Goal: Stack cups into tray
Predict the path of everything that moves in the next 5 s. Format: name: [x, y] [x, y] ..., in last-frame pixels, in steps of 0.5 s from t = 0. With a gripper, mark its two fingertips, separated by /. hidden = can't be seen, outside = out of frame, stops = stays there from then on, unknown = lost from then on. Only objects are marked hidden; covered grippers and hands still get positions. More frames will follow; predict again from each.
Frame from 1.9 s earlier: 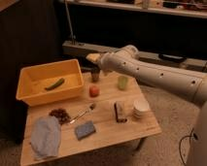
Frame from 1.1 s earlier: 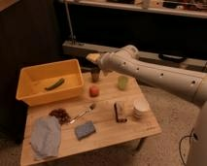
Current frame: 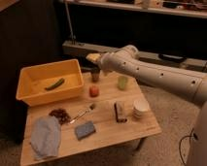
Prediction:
robot's right gripper: [102, 73]/[86, 58] [104, 73]/[88, 60] [105, 73]/[89, 62] [106, 72]/[90, 62] [105, 73]/[88, 64] [105, 77]/[89, 69] [106, 79]/[90, 70] [106, 80]/[91, 71] [105, 81]/[91, 72] [105, 82]/[92, 72] [100, 79]/[95, 75]

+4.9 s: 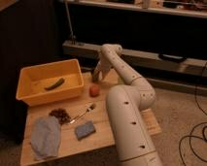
dark translucent cup: [95, 75] [95, 74] [96, 71] [108, 67] [121, 70] [123, 73] [123, 75] [123, 77] [119, 78] [122, 81] [114, 77]
green plastic cup: [123, 82] [123, 82] [123, 82] [123, 82] [123, 82] [123, 82] [123, 82] [123, 82] [119, 83] [122, 83] [114, 79]
robot's right gripper: [102, 80]/[94, 75] [97, 78]/[96, 77] [100, 73]/[99, 73] [112, 69]/[111, 68] [126, 73]/[125, 72] [128, 76]/[127, 75] [127, 78]/[126, 78] [128, 82]/[123, 78] [129, 85]/[115, 74] [129, 86]/[114, 75] [130, 85]/[116, 74]

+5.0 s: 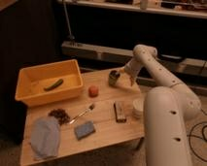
dark translucent cup: [114, 77] [113, 77] [113, 77] [113, 77] [113, 77] [113, 77] [112, 77] [109, 78] [108, 78] [111, 73] [113, 72]
green plastic cup: [114, 79] [113, 78] [113, 78] [113, 78] [113, 78] [113, 78] [112, 78] [109, 79] [108, 79] [110, 74] [113, 73]
robot's right gripper: [130, 85]/[116, 74] [130, 83]/[115, 71] [128, 83]/[115, 71] [123, 84]/[110, 71] [119, 84]/[110, 76] [118, 84]/[110, 76] [116, 83]/[107, 76] [112, 82]/[109, 80] [111, 83]/[109, 81] [115, 77]/[112, 75] [117, 76]/[114, 74]

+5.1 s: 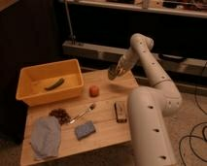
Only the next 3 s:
dark translucent cup: [113, 72] [120, 71] [132, 75] [140, 81] [138, 92] [143, 94] [143, 100]
green plastic cup: [113, 73] [119, 72] [132, 76] [139, 82] [138, 93] [142, 95] [143, 101]
robot's right gripper: [118, 77]/[115, 74] [125, 77]/[122, 74] [140, 80]/[137, 77] [147, 87]/[143, 84] [145, 97]/[141, 94] [149, 99]/[145, 96] [150, 106]/[146, 103]

